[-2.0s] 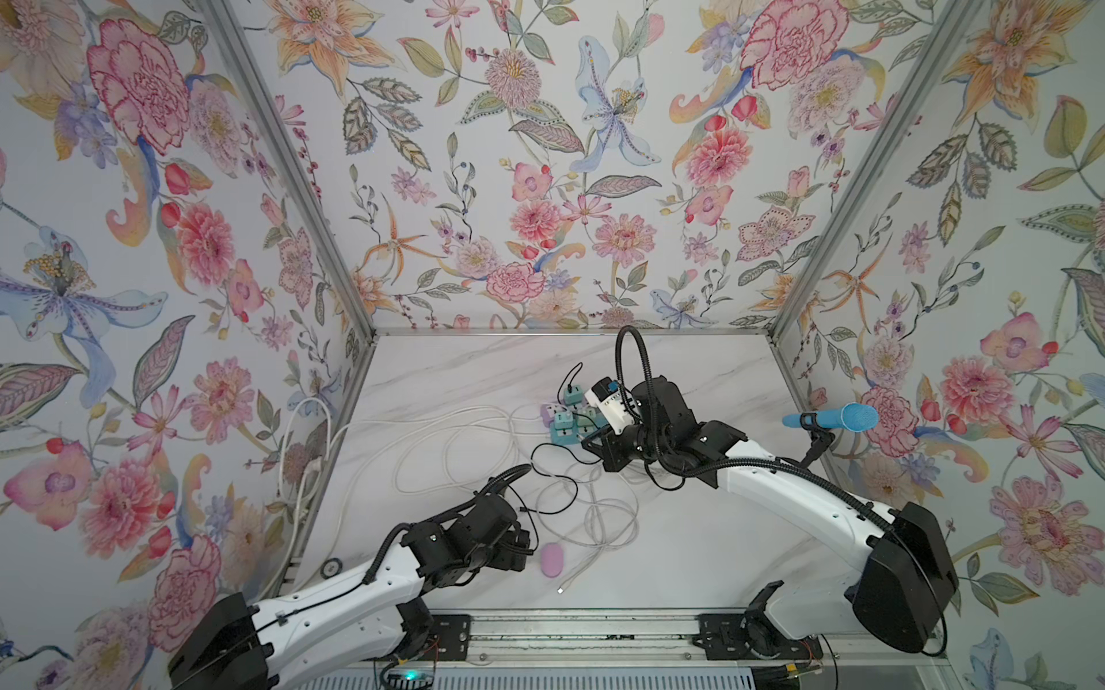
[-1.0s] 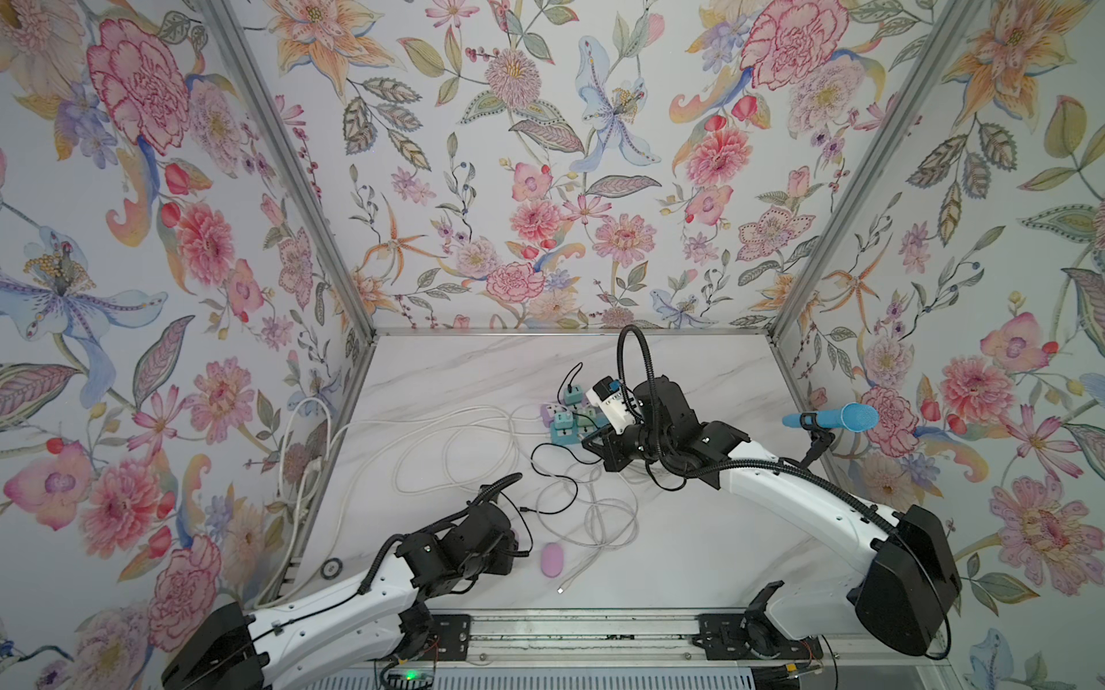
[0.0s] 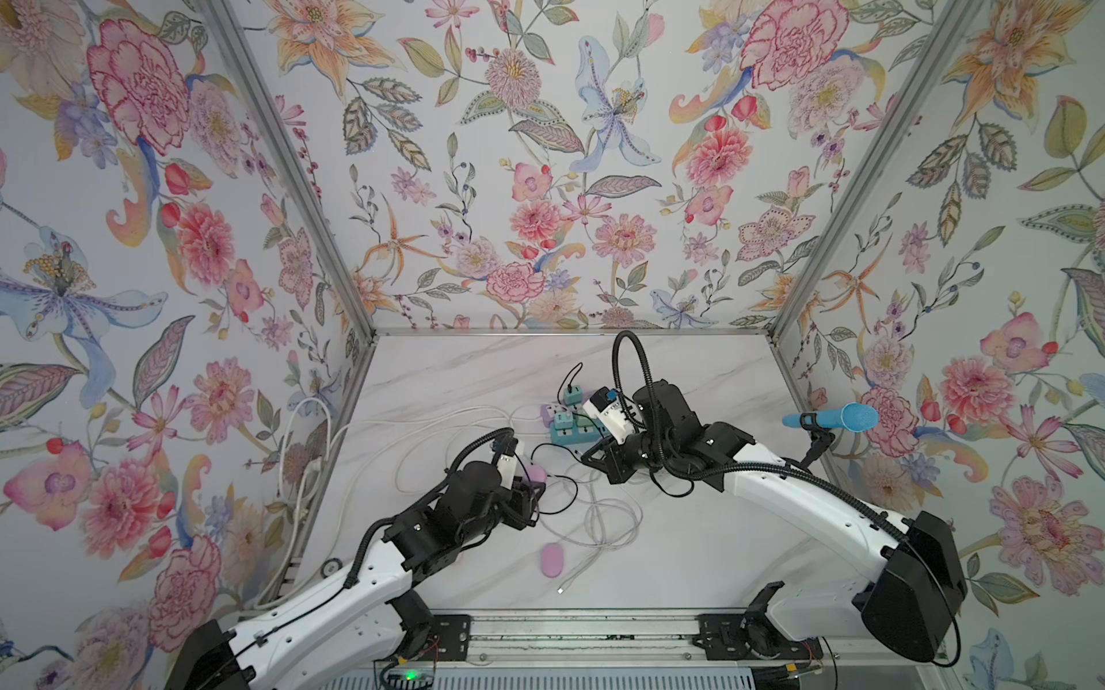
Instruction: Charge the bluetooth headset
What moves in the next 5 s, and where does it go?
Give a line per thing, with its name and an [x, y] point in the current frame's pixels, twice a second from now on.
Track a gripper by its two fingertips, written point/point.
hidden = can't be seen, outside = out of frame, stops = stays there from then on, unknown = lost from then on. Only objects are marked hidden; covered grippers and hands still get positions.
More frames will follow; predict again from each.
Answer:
pink earbud case: [535, 476] [548, 447] [562, 431] stops
robot's left gripper: [526, 481]/[543, 487] [549, 432]/[561, 442] stops

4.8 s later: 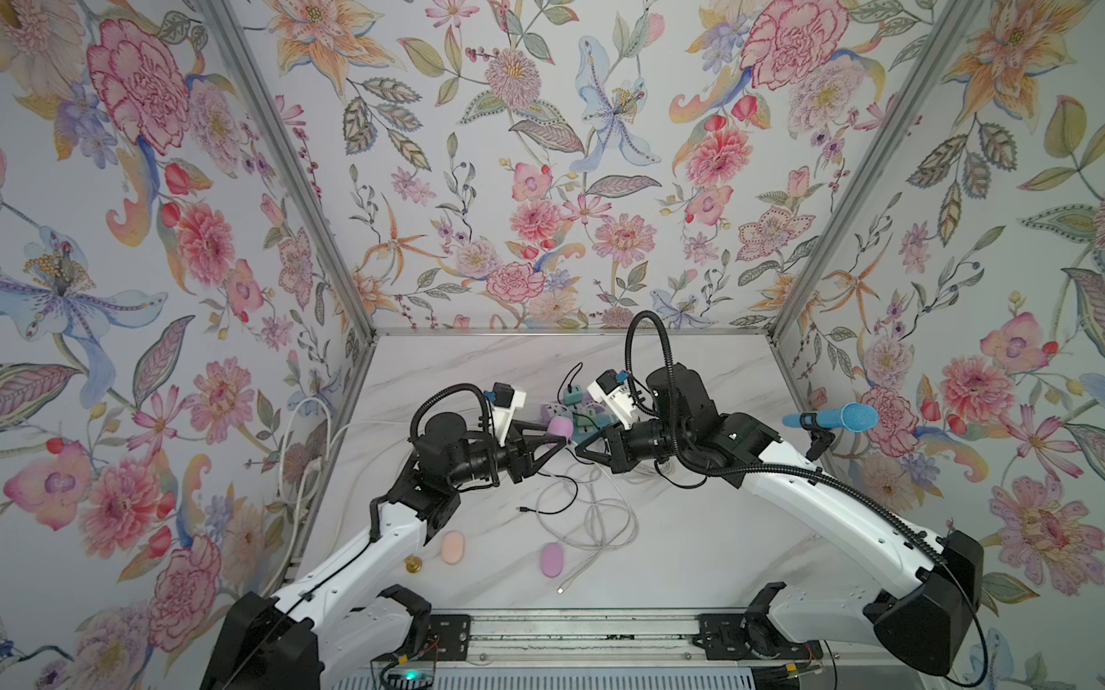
robot's left gripper: [556, 431]/[565, 441] [556, 434]/[565, 444] [555, 435]/[563, 444] [552, 434]/[561, 443] [550, 436]/[559, 445] [549, 433]/[561, 442] [559, 440]/[572, 450] [558, 441]/[572, 450] [551, 436]/[565, 444] [507, 491]/[524, 492] [482, 508]/[500, 503]
robot's right gripper: [577, 451]/[577, 451] [576, 449]/[576, 449] [581, 453]/[581, 453] [571, 452]/[572, 452] [570, 450]/[570, 450] [565, 448]/[565, 448] [572, 454]/[573, 454] [572, 452]/[572, 452] [567, 439]/[579, 434] [585, 417]/[598, 408] [567, 440]/[581, 429]

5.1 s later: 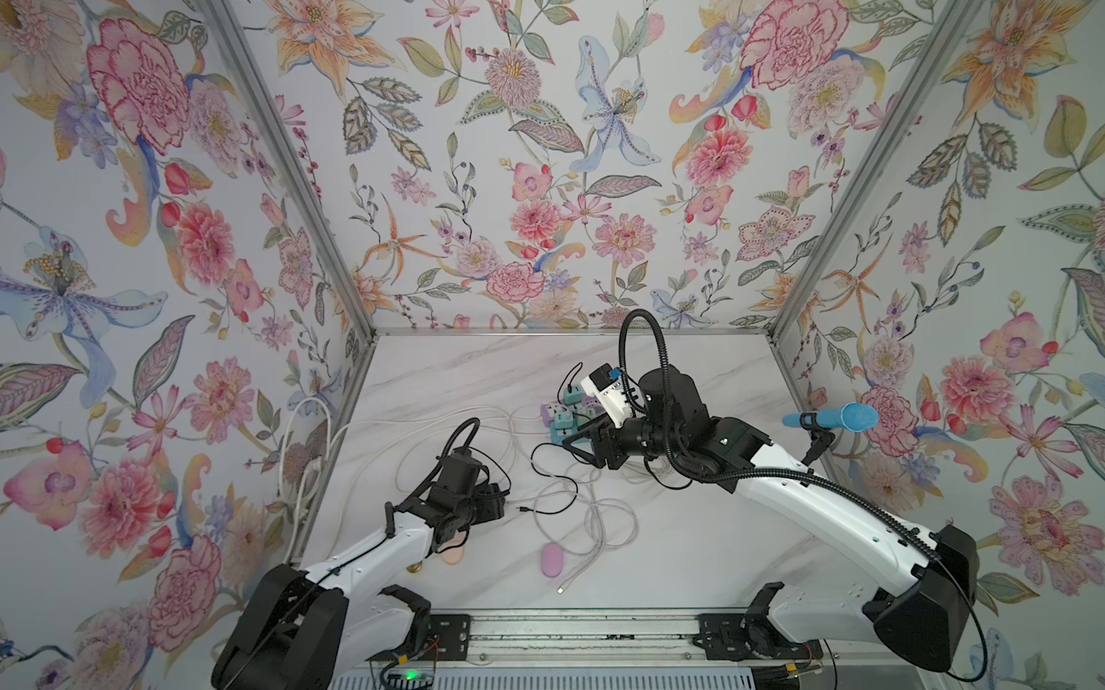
white charging cable: [592, 521] [592, 521] [592, 521] [592, 521] [592, 521] [592, 521] [590, 515] [587, 507] [586, 503] stops
robot's left gripper: [477, 505]/[503, 498] [472, 479]/[503, 472] [474, 481]/[503, 476] [473, 491]/[502, 485] [468, 500]/[496, 491] [469, 503]/[497, 494] [476, 493]/[503, 484] [523, 445]/[543, 446] [549, 450]/[559, 450] [560, 442]/[560, 442] [554, 439]/[568, 440]
robot's right gripper: [564, 444]/[577, 433] [559, 487]/[568, 477] [574, 558]/[585, 545] [576, 591]/[585, 569] [577, 586]/[579, 565] [567, 577]/[567, 576] [562, 543]/[562, 543] [565, 469]/[566, 469] [561, 461]/[562, 461] [562, 460]/[562, 460] [564, 452]/[564, 452]

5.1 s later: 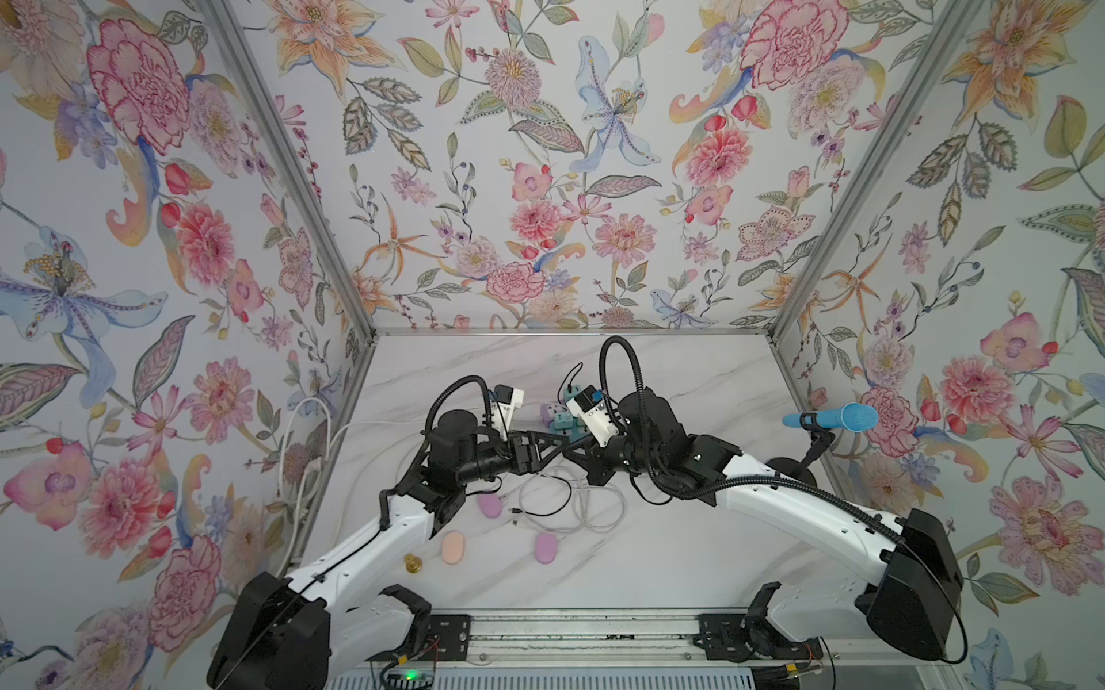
robot's left gripper: [553, 440]/[569, 441] [520, 442]/[537, 439] [484, 468]/[502, 457] [483, 477]/[501, 464] [482, 477]/[500, 464] [510, 445]/[529, 440] [536, 430]/[548, 428] [548, 427]/[554, 426] [551, 428]/[556, 427] stops
robot's right gripper: [563, 453]/[564, 452] [551, 520]/[558, 506] [544, 557]/[546, 538] [524, 560]/[524, 542] [521, 556]/[521, 554] [546, 455]/[546, 453] [548, 447]/[549, 446] [549, 445]/[550, 445] [553, 442]/[554, 441] [555, 442]/[556, 441] [556, 446]/[567, 435]

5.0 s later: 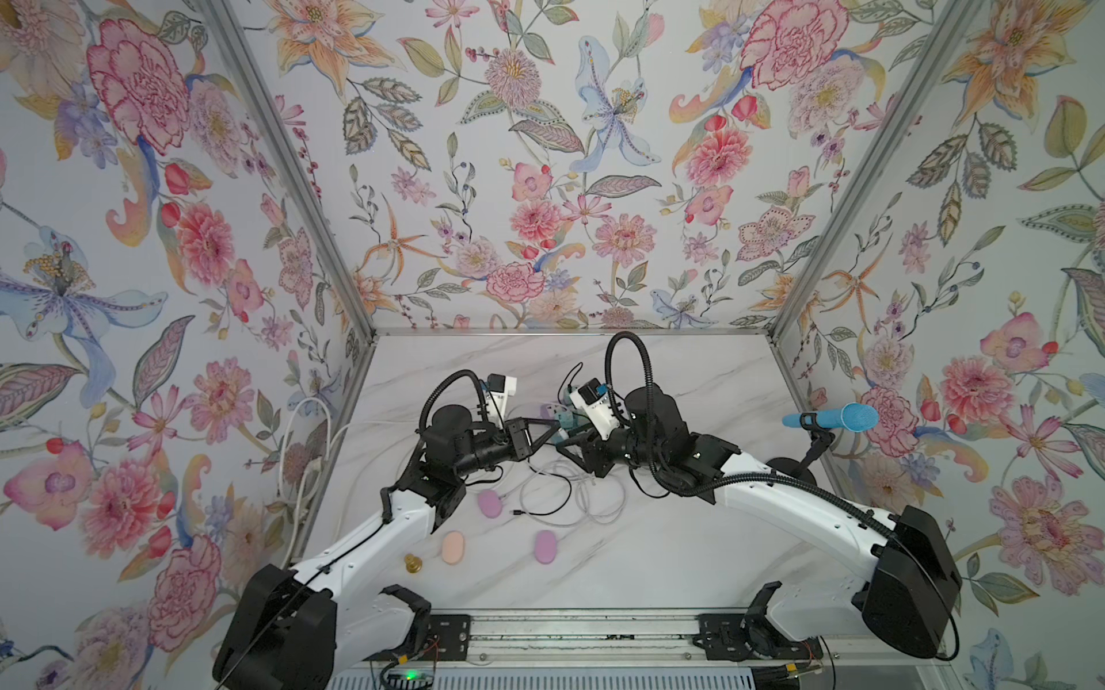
robot's left gripper: [559, 425]/[560, 425] [561, 418]/[561, 418] [560, 420]/[561, 420] [560, 419]/[560, 419] [560, 417]/[560, 417] [535, 424]/[548, 424] [479, 492]/[509, 483] [452, 545]/[492, 531] [444, 554]/[484, 542] [449, 556]/[480, 546] [452, 548]/[473, 539]
robot's right gripper: [557, 447]/[568, 436] [572, 435]/[576, 431] [567, 432]/[569, 428] [566, 433]/[569, 428] [563, 434]/[564, 433] [569, 439]/[569, 439] [581, 461]/[581, 460] [573, 478]/[574, 478] [578, 491]/[578, 491] stops

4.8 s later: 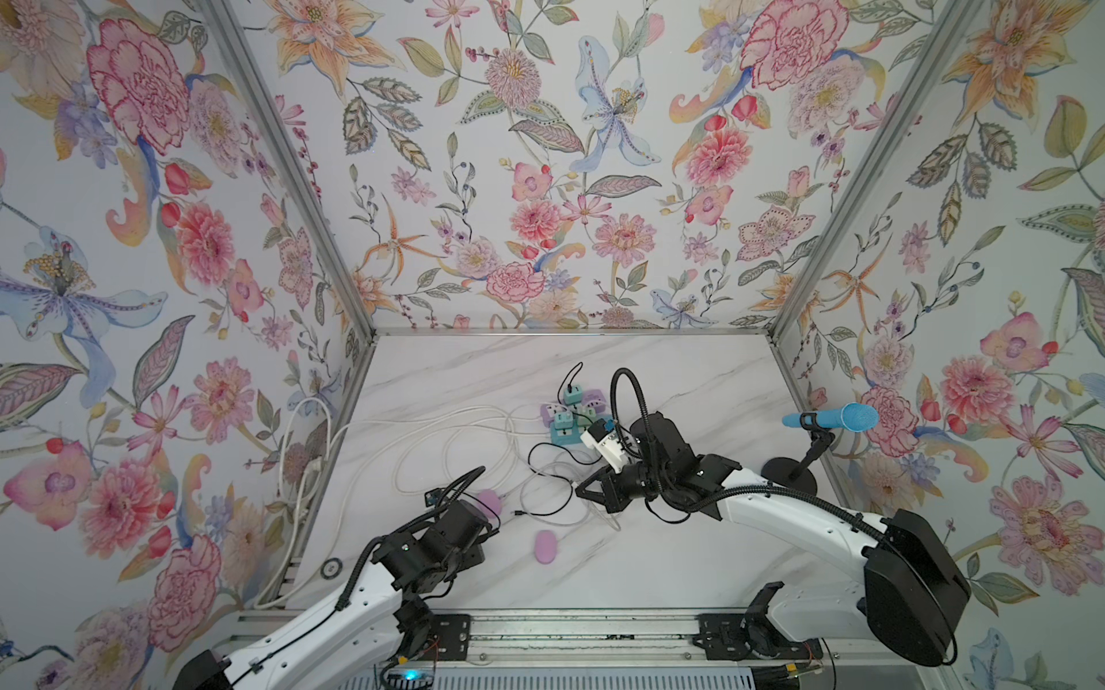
robot's left gripper: [451, 552]/[476, 542] [456, 543]/[474, 535] [493, 495]/[510, 493] [539, 422]/[555, 427] [557, 397]/[567, 406] [561, 400]/[569, 411] [561, 401]/[569, 412] [561, 400]/[568, 411] [560, 401]/[567, 412] [556, 404]/[564, 419] [565, 410]/[573, 424]
robot's right gripper: [577, 492]/[577, 492] [576, 492]/[576, 491] [573, 488]/[573, 488] [568, 464]/[568, 463] [577, 463]/[578, 462] [586, 430]/[586, 430] [581, 423]/[582, 423] [581, 424]/[581, 424] [578, 423]/[579, 423] [575, 428]/[575, 428] [581, 433]/[581, 433]

